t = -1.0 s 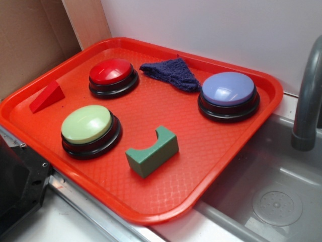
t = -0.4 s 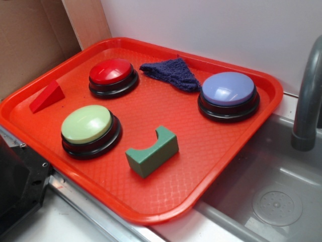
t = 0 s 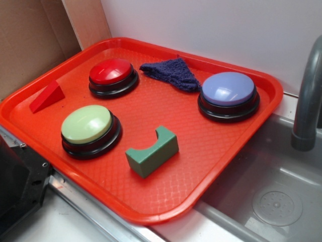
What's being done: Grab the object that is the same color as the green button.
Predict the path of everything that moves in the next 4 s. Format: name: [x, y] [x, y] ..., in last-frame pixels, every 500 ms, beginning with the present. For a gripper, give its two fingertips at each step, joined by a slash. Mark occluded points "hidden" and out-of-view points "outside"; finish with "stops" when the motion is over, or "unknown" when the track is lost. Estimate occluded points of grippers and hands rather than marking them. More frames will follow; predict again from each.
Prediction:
green arch block: [152, 153] [152, 153] [152, 153] [152, 153] [152, 153] [152, 153] [153, 153] [152, 151] [148, 148]
black robot gripper: outside outside outside [143, 103]/[174, 125] [142, 124]/[172, 154] [135, 129]/[158, 164] [144, 139]/[165, 174] [144, 149]/[159, 179] [142, 151]/[151, 174]

